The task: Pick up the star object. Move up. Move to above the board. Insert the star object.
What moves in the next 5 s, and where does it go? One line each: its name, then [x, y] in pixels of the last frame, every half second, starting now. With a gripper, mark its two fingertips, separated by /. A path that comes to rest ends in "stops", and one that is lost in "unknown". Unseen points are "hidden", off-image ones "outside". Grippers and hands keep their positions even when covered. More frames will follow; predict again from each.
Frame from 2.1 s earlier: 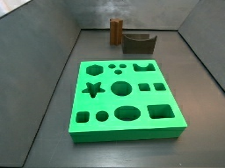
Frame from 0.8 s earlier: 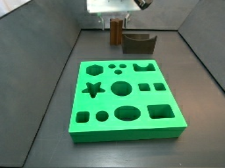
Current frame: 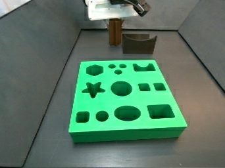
brown star peg: [115, 32] [116, 31] [116, 26] [115, 14] [116, 4] hidden hidden hidden hidden hidden [102, 0]
gripper: [119, 34]/[111, 35] [119, 33]/[111, 34] [119, 28]/[111, 29] [120, 19]/[111, 20] [120, 4]/[111, 5] outside outside outside outside outside outside

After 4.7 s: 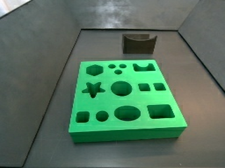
brown star peg: hidden [102, 0] [90, 23] [86, 43] [88, 55] [89, 63] [91, 70] [93, 72] [92, 71] [90, 73] [97, 72]
gripper: outside outside [102, 26]/[83, 26] [99, 47]/[81, 47] [100, 60]/[83, 60] [105, 69]/[89, 68] [103, 74]/[87, 73] [102, 75]/[86, 75] [101, 72]/[86, 73] [99, 75]/[83, 76] [106, 74]/[90, 75]

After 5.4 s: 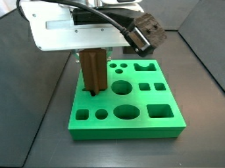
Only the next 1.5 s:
brown star peg: [95, 70] [90, 72] [89, 77] [85, 83]
green shape-sorting board: [123, 95] [122, 95] [120, 95] [117, 96]
gripper: [104, 71]/[88, 73] [100, 73]/[85, 73] [98, 76]/[83, 77] [95, 81]/[80, 82]

